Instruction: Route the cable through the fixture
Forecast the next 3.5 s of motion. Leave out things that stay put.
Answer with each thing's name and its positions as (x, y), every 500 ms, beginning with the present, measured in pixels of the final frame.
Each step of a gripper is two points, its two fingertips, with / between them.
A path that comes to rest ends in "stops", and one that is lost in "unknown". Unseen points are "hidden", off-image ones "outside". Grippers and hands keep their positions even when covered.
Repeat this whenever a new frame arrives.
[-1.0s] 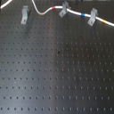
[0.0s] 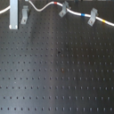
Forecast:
white cable with colored bands: (57, 3) (56, 4) (55, 7) (55, 7) (55, 7) (55, 7) (55, 7) (55, 8)
robot gripper: (27, 1)/(28, 0) (23, 2)/(24, 2) (19, 4)/(21, 3) (18, 6)/(20, 5) (18, 7)/(20, 6) (18, 7)/(20, 7) (18, 8)/(20, 7) (18, 9)/(20, 8)

